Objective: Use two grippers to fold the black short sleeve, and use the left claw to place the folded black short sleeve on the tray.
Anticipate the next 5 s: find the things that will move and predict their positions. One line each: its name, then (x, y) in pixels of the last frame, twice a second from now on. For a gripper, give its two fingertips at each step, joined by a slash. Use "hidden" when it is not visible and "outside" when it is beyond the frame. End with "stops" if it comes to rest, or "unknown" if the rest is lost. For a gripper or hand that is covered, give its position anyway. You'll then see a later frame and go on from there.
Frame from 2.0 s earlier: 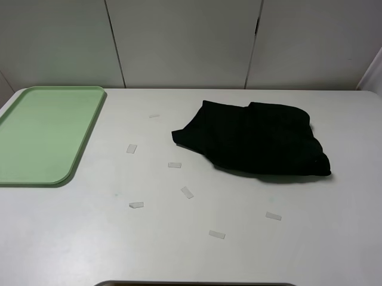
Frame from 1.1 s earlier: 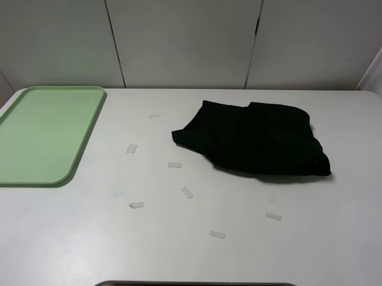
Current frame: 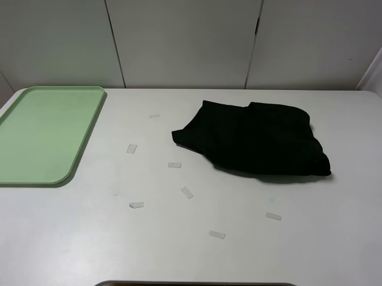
left gripper: outside outside outside outside (57, 113)/(62, 110) (104, 120)/(123, 116) (152, 128)/(184, 121) (169, 131)/(199, 125) (177, 134)/(200, 129) (185, 137)/(202, 133) (193, 140)/(203, 136)

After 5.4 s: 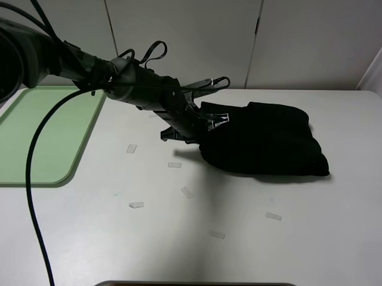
black short-sleeve shirt: (259, 139) (245, 141) (218, 146) (183, 151) (153, 157) (164, 165) (186, 168) (180, 174) (160, 185) stops
left gripper: (200, 142)/(204, 139) (187, 137)/(191, 135) (160, 132)/(165, 130) (127, 125)/(132, 124) (98, 120)/(104, 119) (123, 135)/(130, 135) (158, 145)/(165, 145) (176, 142)/(185, 144) (186, 138)/(199, 141) (123, 139)/(167, 150) (91, 172)/(137, 168)

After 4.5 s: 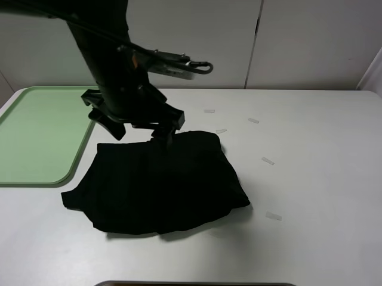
black short-sleeve shirt: (160, 185) (160, 185) (160, 185) (160, 185) (160, 185) (162, 185) (157, 184) (142, 184) (137, 187) (137, 191) (142, 194)
left gripper: (120, 139)/(165, 150) (90, 172)/(136, 168) (74, 180)/(121, 169) (67, 189)/(114, 175) (74, 193)/(114, 182) (86, 190)/(100, 185) (85, 181)/(90, 179) (69, 169)/(74, 167) (77, 167)/(83, 165) (95, 168)/(101, 168) (121, 169)/(127, 169)

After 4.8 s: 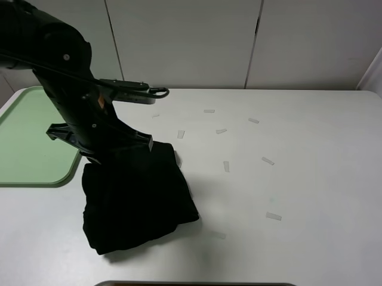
black short-sleeve shirt: (136, 194) (155, 193) (159, 189) (159, 188) (159, 188) (159, 189) (162, 190) (169, 190) (173, 189) stops
left gripper: (107, 169)/(113, 169) (150, 169)/(156, 169) (149, 153)/(203, 157) (131, 128)/(186, 140) (81, 144)/(133, 160) (108, 161)/(157, 174) (131, 176)/(179, 187) (144, 178)/(193, 191) (137, 156)/(189, 168) (110, 151)/(162, 159) (104, 172)/(153, 174)

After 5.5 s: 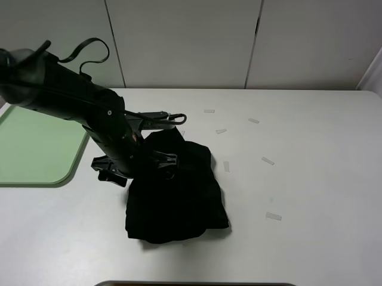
black short-sleeve shirt: (175, 188) (186, 191) (189, 192) (182, 189) (146, 173) (85, 148) (43, 136) (33, 135) (31, 134) stops
left gripper: (125, 186)/(170, 182) (141, 193)/(180, 186) (149, 191)/(167, 187) (149, 185)/(155, 183) (114, 162)/(120, 160) (53, 134)/(58, 132) (5, 129)/(10, 127) (1, 130)/(6, 129) (1, 124)/(13, 123) (0, 119)/(20, 116) (0, 109)/(19, 108)

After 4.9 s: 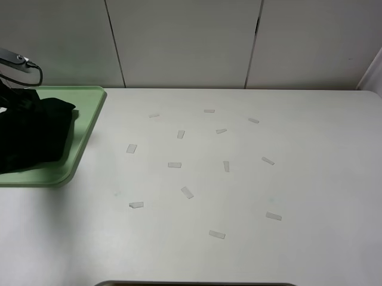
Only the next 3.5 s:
left gripper: (0, 115)/(25, 111) (0, 98)/(9, 102) outside outside outside outside outside outside

